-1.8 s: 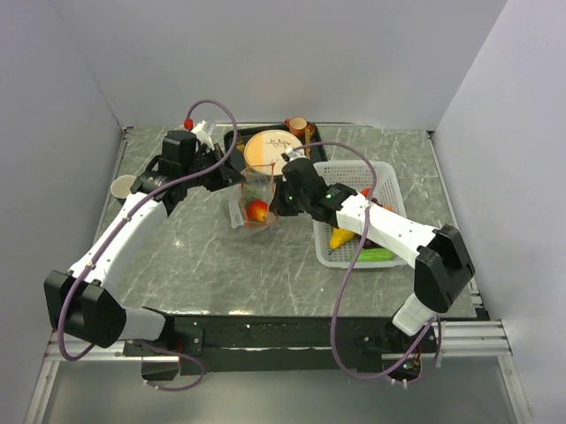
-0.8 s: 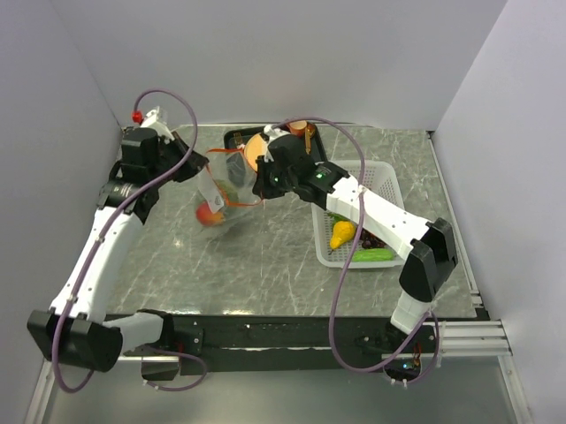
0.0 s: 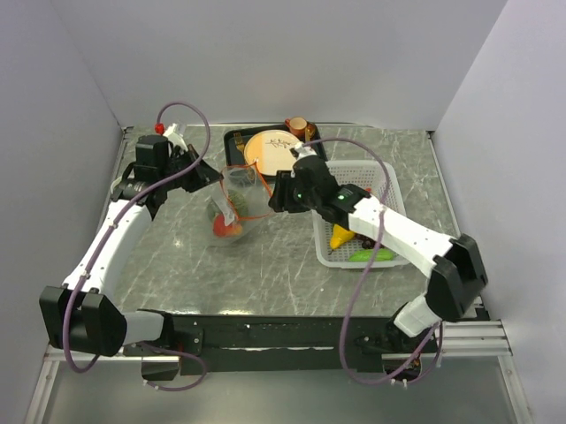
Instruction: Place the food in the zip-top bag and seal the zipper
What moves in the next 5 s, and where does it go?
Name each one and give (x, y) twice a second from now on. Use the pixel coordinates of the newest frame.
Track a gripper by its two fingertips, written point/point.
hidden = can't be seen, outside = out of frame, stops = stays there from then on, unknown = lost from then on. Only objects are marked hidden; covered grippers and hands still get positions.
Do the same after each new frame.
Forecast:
clear zip-top bag with orange zipper: (237, 203) (237, 204) (236, 208) (237, 214) (236, 218) (233, 214) (230, 210) stops
red-yellow peach: (226, 226) (227, 226) (227, 228) (228, 233) (230, 237) (228, 232) (226, 227) (226, 224) (230, 225) stops
round green vegetable: (233, 205) (233, 205) (231, 208) (228, 213) (224, 218) (216, 214) (208, 210) stops
red-orange mango: hidden hidden hidden hidden hidden hidden hidden (379, 223) (383, 225) (395, 234) (390, 230)
robot's left gripper: (222, 175)/(222, 175) (225, 176)/(225, 176) (229, 176)/(229, 176) (230, 175)/(230, 175) (226, 187)/(226, 187) (225, 184)/(225, 184) (223, 163)/(223, 163) (229, 178)/(229, 178) stops
robot's right gripper: (269, 202)/(284, 202) (252, 184)/(255, 184) (237, 218)/(244, 218) (223, 233)/(230, 233) (242, 234)/(254, 233) (252, 205)/(268, 203) (253, 192)/(269, 192) (316, 186)/(340, 192) (352, 209)/(377, 217) (359, 226)/(383, 230) (363, 218)/(370, 219)

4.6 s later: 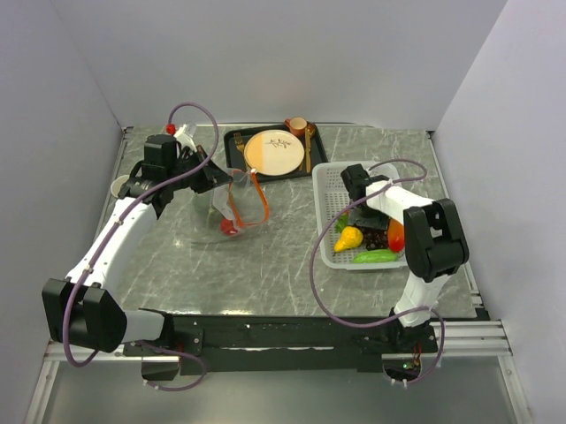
clear zip-top bag with orange zipper: (231, 206) (231, 206) (231, 206) (231, 206) (231, 208) (236, 210) (235, 212) (228, 211) (227, 210) (228, 210) (252, 182)
red-yellow peach: (230, 225) (230, 225) (230, 225) (230, 226) (231, 227) (239, 231) (237, 236) (230, 235) (231, 233) (232, 232) (266, 197)
round green vegetable: (207, 208) (207, 208) (207, 208) (207, 208) (208, 208) (216, 212) (216, 217) (205, 215) (204, 214) (206, 214) hidden
bunch of purple grapes: (373, 237) (370, 221) (351, 200) (309, 201) (262, 205) (250, 203) (244, 211) (242, 215) (242, 215) (244, 213) (250, 191)
red-orange mango: (396, 235) (387, 230) (373, 229) (368, 230) stops
robot's left gripper: (232, 178)/(232, 178) (232, 178)/(232, 178) (232, 179)/(232, 179) (233, 180)/(233, 180) (236, 181)/(236, 181) (236, 183)/(236, 183) (234, 179)/(234, 179) (224, 177)/(224, 177) (223, 176)/(223, 176) (223, 177)/(223, 177) (215, 169)/(215, 169)
robot's right gripper: (360, 228)/(381, 231) (363, 212)/(370, 214) (341, 190)/(347, 192) (303, 199)/(308, 199) (256, 201)/(259, 200) (244, 199)/(246, 198) (224, 206)/(227, 205) (234, 214)/(252, 210) (256, 196)/(277, 194) (267, 212)/(268, 212) (248, 160)/(248, 160)

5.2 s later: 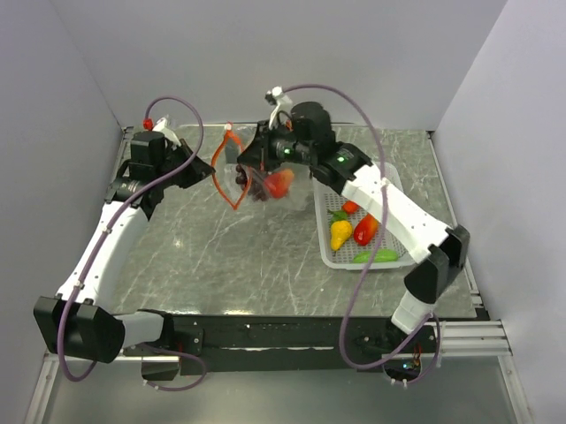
clear zip-top bag with orange zipper: (262, 171) (239, 192) (241, 195) (242, 200) (259, 205) (267, 206) (271, 206) stops
red-yellow peach: (279, 183) (249, 217) (253, 220) (250, 224) (261, 228) (268, 229) (272, 230) (273, 230) stops
round green vegetable: hidden (246, 192) (248, 196) (249, 196) (258, 198) (263, 200) (265, 201) stops
bunch of purple grapes: (252, 183) (231, 202) (232, 208) (233, 209) (244, 215) (250, 219) (255, 220) stops
yellow pear: (341, 234) (341, 234) (341, 234) (341, 234) (341, 234) (341, 234) (340, 234) (337, 234) (331, 220) (307, 200) (293, 190)
robot's left gripper: (213, 169)/(213, 169) (205, 165)/(205, 165) (213, 168)/(213, 168) (216, 170)/(216, 170) (246, 186)/(246, 186) (264, 186)/(264, 186) (265, 187)/(265, 187) (266, 189)/(266, 189) (266, 185)/(266, 185) stops
robot's right gripper: (239, 159)/(239, 159) (256, 186)/(256, 186) (257, 180)/(257, 180) (260, 191)/(261, 191) (293, 215)/(313, 216) (335, 194)/(360, 202) (330, 221)/(353, 228) (331, 225)/(347, 230) (336, 200)/(352, 206) (300, 189)/(317, 191) (289, 180)/(305, 182)

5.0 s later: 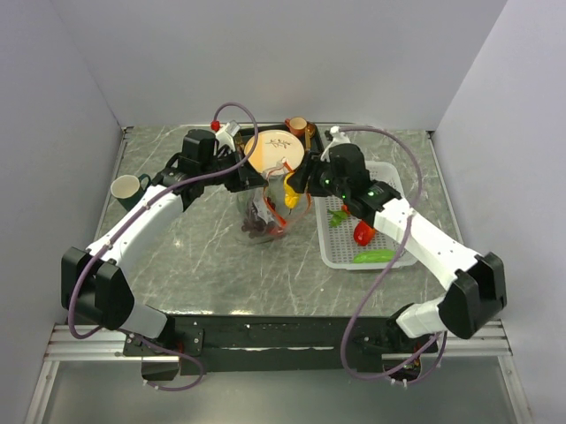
yellow pear: (293, 190) (284, 207) stops
red-orange mango: (366, 231) (366, 231) (366, 231) (366, 231) (365, 231) (360, 227) (358, 228) (355, 219) (338, 203) (304, 199) (297, 193)
robot's right gripper: (289, 180)/(306, 182) (288, 187)/(315, 189) (345, 204)/(372, 214) (356, 219)/(382, 232) (357, 218)/(379, 230) (353, 221)/(369, 230) (352, 221)/(367, 230) (349, 209)/(363, 217) (332, 196)/(344, 200) (294, 197)/(307, 197) (284, 192)/(298, 191)

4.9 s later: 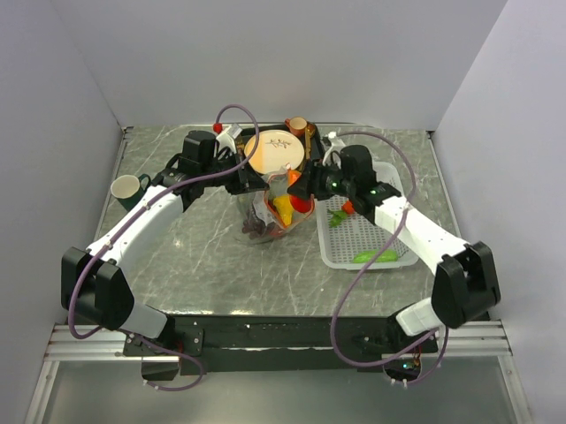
red-orange mango: (298, 191) (291, 203) (292, 208) (295, 207) (290, 203) stops
green cucumber: (375, 256) (375, 256) (375, 256) (375, 256) (375, 256) (375, 256) (365, 256) (360, 254) (358, 251) (355, 244) (352, 236)
robot's left gripper: (269, 186)/(269, 186) (269, 186)/(269, 186) (269, 186)/(269, 186) (269, 186)/(269, 186) (258, 165)/(258, 165) (266, 187)/(266, 187) stops
robot's right gripper: (288, 190)/(302, 189) (268, 204)/(286, 202) (300, 188)/(328, 189) (353, 208)/(381, 218) (352, 217)/(379, 229) (368, 227)/(392, 244) (366, 243)/(389, 259) (355, 234)/(377, 252) (347, 237)/(369, 255) (351, 237)/(361, 245) (354, 223)/(364, 231)

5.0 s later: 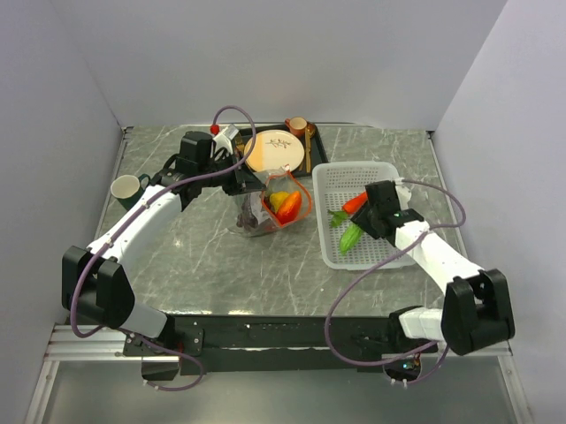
green cucumber: (353, 234) (345, 209) (313, 200) (288, 199) (276, 211) (284, 205) stops
robot's right gripper: (356, 220)/(366, 228) (349, 188)/(360, 195) (315, 177)/(326, 184) (287, 176)/(298, 180) (269, 194)/(283, 196) (275, 187)/(303, 191) (290, 184)/(307, 188) (281, 200)/(283, 201) (281, 195)/(298, 198) (343, 187)/(366, 202) (345, 202)/(365, 218)

